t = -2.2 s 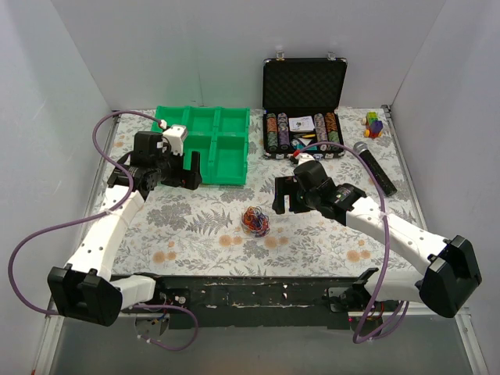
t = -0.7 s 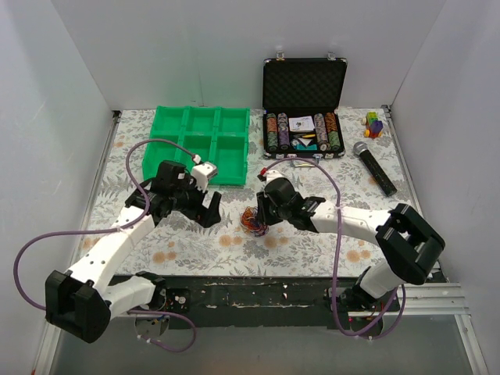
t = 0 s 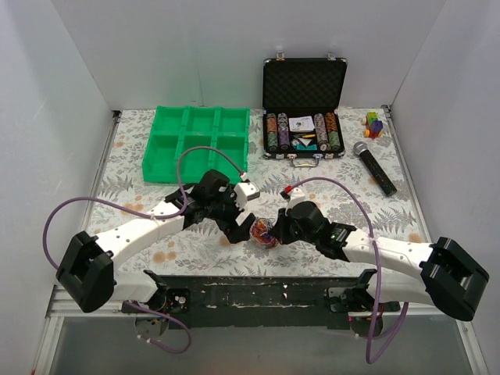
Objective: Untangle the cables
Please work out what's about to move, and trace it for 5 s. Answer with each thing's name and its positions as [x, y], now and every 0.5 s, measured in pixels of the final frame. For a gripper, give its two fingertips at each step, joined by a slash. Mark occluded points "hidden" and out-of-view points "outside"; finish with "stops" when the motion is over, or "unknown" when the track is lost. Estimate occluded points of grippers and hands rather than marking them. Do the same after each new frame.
thin yellow cable: [261, 230] [263, 236] [263, 236] [263, 236] [263, 236] [263, 235] [259, 222] [252, 195] [250, 204] [249, 219] [248, 220]
thin white cable: [264, 230] [266, 236] [266, 236] [266, 236] [266, 236] [266, 236] [264, 228] [264, 218] [257, 219] [252, 220] [252, 220]
robot's left gripper: [236, 217]/[249, 238] [241, 223]/[252, 244] [250, 224]/[257, 236] [252, 227]/[257, 238] [254, 233]/[255, 234] [254, 229]/[254, 230] [246, 203]/[247, 204] [235, 136]/[236, 137] [170, 41]/[172, 43] outside [222, 177]/[238, 203]
robot's right gripper: [270, 231]/[270, 231] [272, 237]/[272, 237] [271, 238]/[271, 238] [271, 237]/[271, 237] [270, 236]/[270, 236] [272, 237]/[272, 237] [276, 240]/[276, 240] [278, 241]/[278, 241] [276, 240]/[276, 240] stops

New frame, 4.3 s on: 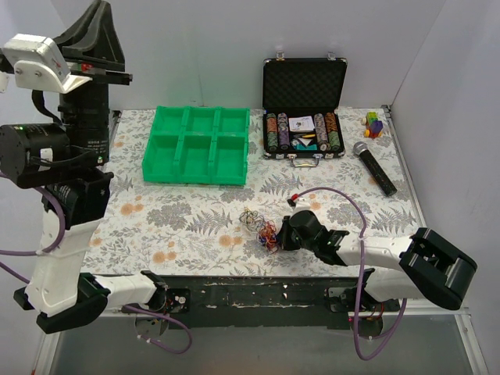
tangled multicolored cable bundle: [265, 234] [266, 234] [266, 234] [268, 235] [268, 235] [266, 231] [263, 227] [256, 224] stops
thin yellow cable: [250, 219] [248, 220] [247, 221] [248, 221] [250, 218] [228, 186] [198, 124] [163, 87] [144, 67] [113, 74] [120, 78]
thin white cable: [252, 220] [252, 220] [252, 220] [254, 220] [255, 220] [248, 206] [236, 181] [204, 153] [183, 141] [175, 147] [181, 145]
robot's left gripper: outside [199, 109]/[223, 131] [226, 203]/[239, 227] [234, 225]/[245, 247] [240, 227]/[240, 228] [231, 160]/[232, 161] [183, 78]/[185, 79] [118, 14]/[121, 15] outside outside outside
robot's right gripper: [275, 240]/[275, 240] [275, 239]/[275, 239] [276, 240]/[276, 240] [278, 240]/[278, 240] [278, 240]/[278, 240] [274, 238]/[274, 238] [271, 236]/[271, 236] [267, 236]/[267, 236] stops

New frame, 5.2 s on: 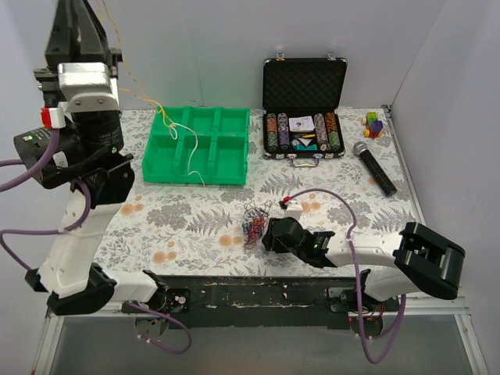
thin yellow cable: [135, 82] [176, 106] [189, 116] [189, 118] [189, 116] [181, 111] [181, 122] [184, 138] [172, 136] stops
thin white cable: [188, 147] [215, 154] [223, 159] [220, 162] [222, 163] [239, 189] [246, 200] [244, 193] [236, 191] [227, 193] [247, 216]
robot's left gripper: outside [170, 46]/[173, 47] [173, 51]/[176, 53] [179, 58]/[182, 59] [175, 60]/[178, 61] [157, 52]/[159, 52] [157, 64]/[160, 65] [152, 95]/[154, 95] [139, 95]/[141, 95] [140, 90]/[142, 90] [140, 88]/[142, 88]
robot's right gripper: [264, 240]/[274, 240] [263, 225]/[279, 216] [233, 181]/[251, 160] [205, 176]/[218, 152] [213, 158]/[220, 148] [228, 177]/[228, 177] [250, 216]/[250, 216] [239, 190]/[239, 190] [230, 184]/[230, 184] [224, 195]/[224, 195] [222, 224]/[237, 209]

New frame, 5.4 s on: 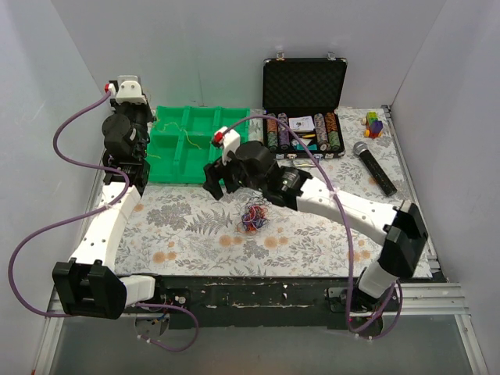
tangled multicolored cable bundle: [253, 217] [253, 217] [253, 217] [253, 224] [254, 232] stops
thin yellow cable: [170, 133] [165, 134] [165, 137] [170, 146] [177, 159] [185, 167] [186, 170] [179, 167] [172, 164] [172, 174] [183, 175]
thin white cable: [252, 211] [253, 210] [254, 210] [254, 218] [253, 227] [253, 224] stops
green compartment tray: [198, 145] [198, 145] [201, 148] [208, 161] [215, 173] stops
robot's left gripper: [138, 88]/[140, 88] [129, 89]/[131, 89] [124, 91]/[126, 91] [137, 102]/[139, 102] [159, 122]/[160, 123] [161, 136]/[163, 137] [174, 146]/[176, 147] [159, 143]/[161, 144] [137, 131]/[139, 132] [146, 141]/[148, 142] [169, 149]/[171, 150]
robot's right gripper: [205, 184]/[222, 170] [201, 165]/[219, 156] [214, 168]/[218, 167] [231, 188]/[232, 187] [233, 193]/[242, 191] [234, 191]/[243, 188] [243, 193]/[252, 190] [246, 194]/[254, 191] [246, 194]/[254, 192] [249, 197]/[256, 195] [254, 199]/[259, 198]

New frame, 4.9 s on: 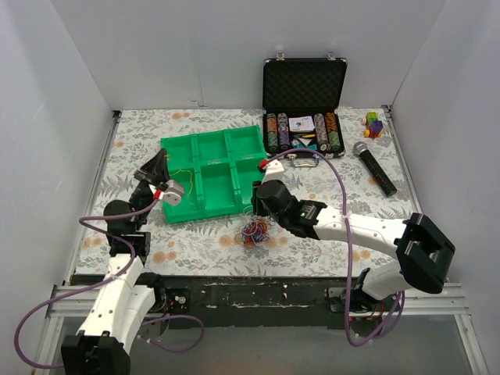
thin yellow cable: [180, 175] [197, 177] [199, 180] [190, 184] [188, 196] [190, 193] [200, 189] [200, 189] [198, 191] [198, 192] [196, 195]
robot's left gripper: [165, 148]/[166, 149] [188, 158]/[189, 160] [190, 157]/[191, 159] [180, 166]/[181, 167] [180, 182]/[181, 183] [175, 175]/[182, 182] [173, 158]/[185, 172] [180, 183]/[187, 192] [174, 173]/[182, 183] [164, 172]/[178, 192] [167, 179]/[176, 200]
robot's right gripper: [252, 199]/[258, 197] [259, 198]/[263, 197] [263, 200]/[266, 199] [264, 199]/[267, 199] [264, 199]/[267, 199] [264, 201]/[267, 200] [264, 201]/[267, 200] [265, 202]/[268, 202] [262, 202]/[266, 201] stops

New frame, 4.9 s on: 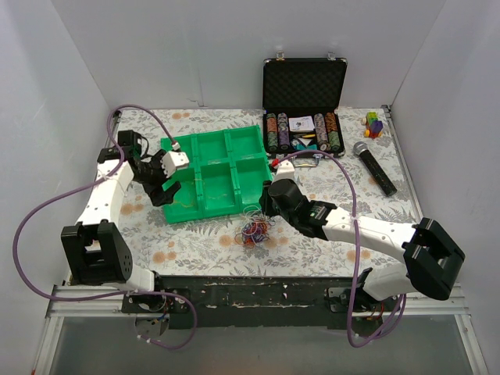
thin yellow cable: [197, 195] [195, 198] [192, 202] [191, 202] [186, 199] [181, 196] [178, 195] [179, 196] [178, 200] [177, 207] [177, 207]
robot's left gripper: [164, 180]/[173, 202] [195, 172]/[202, 196] [209, 168]/[214, 186] [205, 173]/[207, 187] [205, 180]/[205, 182] [194, 173]/[194, 174] [170, 177]/[171, 178] [167, 179]/[167, 180] [181, 176]/[181, 177] [188, 185]/[191, 193] [185, 161]/[196, 182]

